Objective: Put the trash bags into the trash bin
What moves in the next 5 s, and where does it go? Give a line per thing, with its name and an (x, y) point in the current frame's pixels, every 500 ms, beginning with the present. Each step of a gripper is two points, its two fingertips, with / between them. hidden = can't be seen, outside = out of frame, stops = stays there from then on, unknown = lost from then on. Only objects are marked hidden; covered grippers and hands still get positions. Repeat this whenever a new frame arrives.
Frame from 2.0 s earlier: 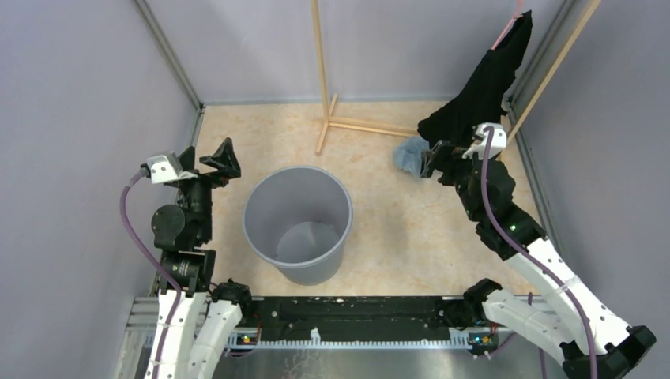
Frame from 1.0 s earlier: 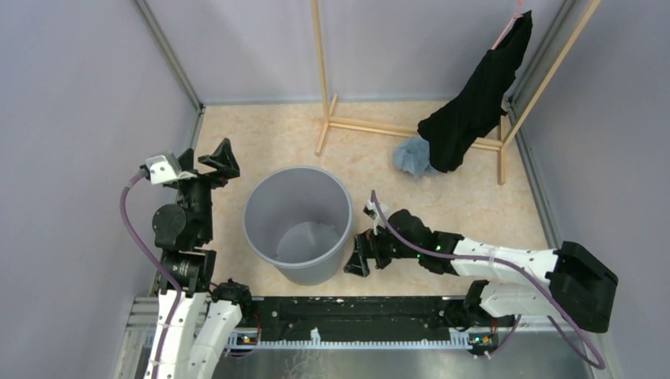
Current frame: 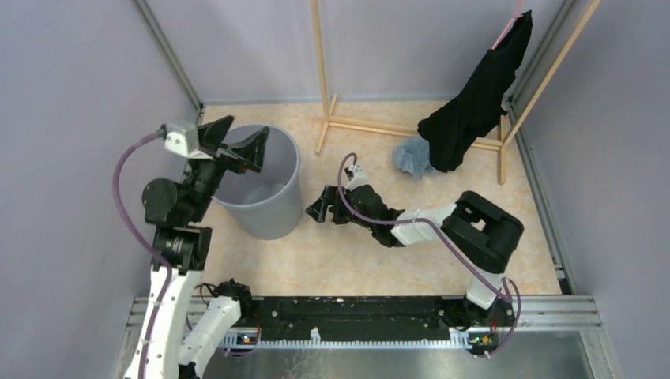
blue plastic trash bag: (415, 157) (415, 157) (412, 157) (397, 157) (391, 168) (400, 166) (402, 160) (406, 168) (398, 169) (388, 170) (347, 187)
robot's left gripper: (234, 116)/(266, 126) (345, 127)/(361, 142) (336, 130)/(357, 148) (343, 135)/(362, 155) (375, 173)/(391, 202) (371, 165)/(392, 190) (381, 182)/(383, 184) (363, 161)/(363, 161) (350, 155)/(350, 155) (339, 150)/(339, 150) (357, 159)/(357, 159)
robot's right gripper: (306, 210)/(328, 209) (378, 163)/(408, 163) (409, 175)/(418, 174) (391, 173)/(391, 173) (378, 167)/(378, 167) (386, 168)/(386, 168) (390, 164)/(390, 164) (432, 160)/(432, 160) (444, 170)/(446, 170) (431, 177)/(447, 177) (398, 172)/(425, 168)

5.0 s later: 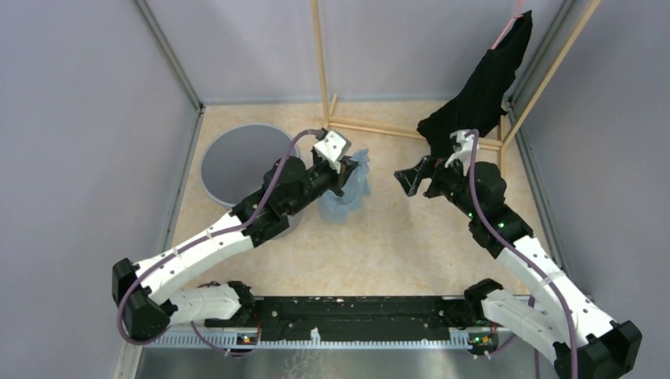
blue plastic trash bag: (344, 188) (374, 219) (388, 224) (388, 224) (388, 224) (388, 224) (384, 221) (378, 227) (377, 229) (392, 165) (413, 81)
robot's left gripper: (359, 160)/(359, 160) (401, 210)/(410, 223) (386, 179)/(406, 207) (366, 201)/(391, 219) (354, 208)/(377, 219) (359, 219)/(365, 222) (350, 209)/(355, 211) (338, 230)/(360, 238) (329, 245)/(346, 249) (363, 188)/(363, 188) (343, 148)/(343, 148)
robot's right gripper: (397, 171)/(423, 167) (426, 185)/(454, 190) (419, 205)/(447, 210) (440, 219)/(466, 237) (434, 220)/(457, 234) (438, 227)/(445, 231) (436, 212)/(436, 212) (432, 215)/(432, 215) (431, 216)/(431, 216) (440, 194)/(440, 194) (458, 158)/(459, 158)

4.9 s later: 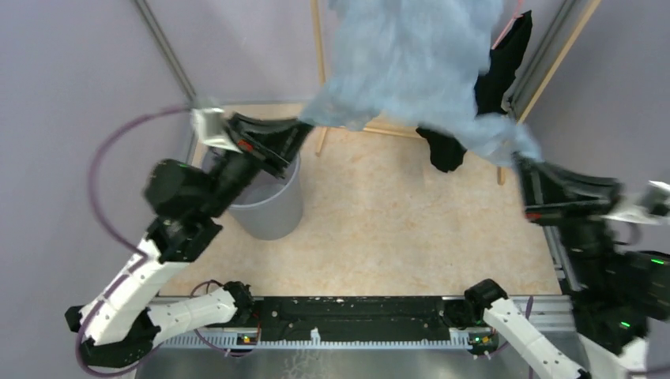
blue plastic trash bag: (417, 66) (394, 175) (398, 177) (416, 110) (395, 198) (361, 119) (376, 163) (375, 189) (361, 208) (351, 214) (347, 213)
robot's left gripper: (325, 120)/(325, 120) (370, 159)/(370, 159) (346, 220)/(346, 220) (340, 91)/(340, 91) (331, 244)/(331, 244) (319, 113)/(319, 113) (339, 213)/(339, 213) (344, 183)/(344, 183) (365, 153)/(365, 153) (373, 166)/(373, 166) (369, 173)/(369, 173)
robot's right gripper: (507, 143)/(507, 143) (438, 155)/(438, 155) (415, 226)/(415, 226) (505, 105)/(505, 105) (420, 240)/(420, 240) (517, 141)/(517, 141) (426, 202)/(426, 202) (427, 171)/(427, 171) (386, 162)/(387, 162) (386, 166)/(387, 164) (371, 179)/(382, 162)

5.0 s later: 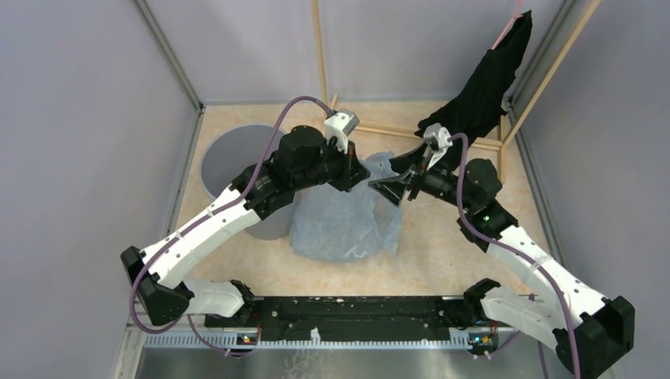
gray trash bin: (252, 181) (252, 181) (252, 181) (252, 189) (308, 199) (332, 205) stops
blue plastic trash bag: (347, 213) (351, 210) (395, 187) (423, 188) (426, 187) (472, 170) (391, 156) (387, 150) (375, 154) (350, 146) (316, 158)
robot's left gripper: (369, 173)/(369, 173) (362, 169)/(372, 174) (288, 162)/(322, 169) (297, 181)/(300, 182) (345, 207)/(345, 207) (362, 223)/(374, 237) (279, 194)/(303, 217) (258, 186)/(284, 205) (255, 173)/(283, 188) (215, 181)/(236, 189) (198, 188)/(214, 196)
robot's right gripper: (369, 181)/(380, 163) (373, 168)/(374, 167) (419, 154)/(419, 154) (439, 156)/(439, 156) (455, 154)/(455, 154) (490, 126)/(490, 126) (370, 103)/(370, 103) (442, 84)/(442, 84) (403, 99)/(403, 99) (388, 71)/(388, 71) (379, 90)/(379, 91)

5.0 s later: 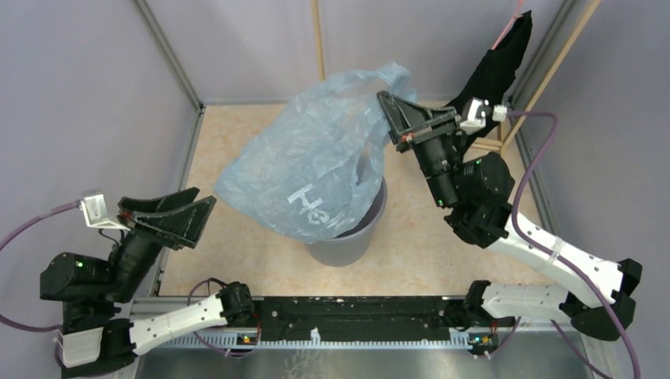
blue plastic trash bag: (316, 158) (365, 150) (357, 171) (356, 186) (348, 194) (342, 198) (335, 202) (334, 202) (332, 204) (342, 204) (340, 208)
robot's left gripper: (197, 188)/(214, 196) (253, 172)/(280, 180) (292, 135)/(314, 138) (311, 172)/(318, 174) (342, 185)/(349, 188) (293, 167)/(320, 177) (294, 172)/(322, 183) (314, 169)/(317, 170) (281, 182)/(281, 182) (245, 212)/(245, 212) (261, 228)/(261, 228)
robot's right gripper: (380, 92)/(380, 92) (428, 123)/(428, 123) (412, 140)/(412, 140) (409, 148)/(409, 148) (369, 153)/(369, 153) (356, 160)/(356, 160) (331, 179)/(331, 179) (332, 183)/(340, 177) (349, 174)/(350, 173) (408, 179)/(408, 179) (395, 202)/(398, 201)

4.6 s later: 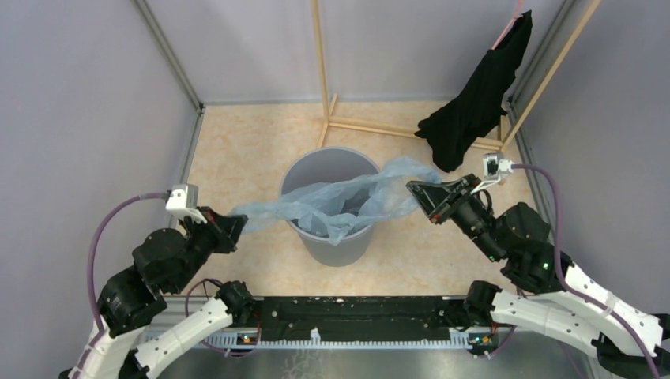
robot's left gripper: (245, 216)/(245, 216) (263, 229)/(263, 229) (291, 222)/(291, 222) (278, 207)/(284, 206) (260, 220)/(279, 207) (281, 230)/(292, 218) (274, 218)/(274, 218) (266, 220)/(281, 209) (275, 217)/(290, 208) (287, 213)/(290, 212) (287, 218)/(287, 218)
robot's right gripper: (407, 182)/(408, 182) (394, 204)/(398, 203) (394, 200)/(401, 199) (399, 195)/(408, 192) (397, 196)/(406, 193) (398, 198)/(407, 195) (395, 199)/(405, 196) (396, 198)/(406, 195) (396, 198)/(406, 195) (396, 198)/(406, 195) (399, 202)/(410, 199)

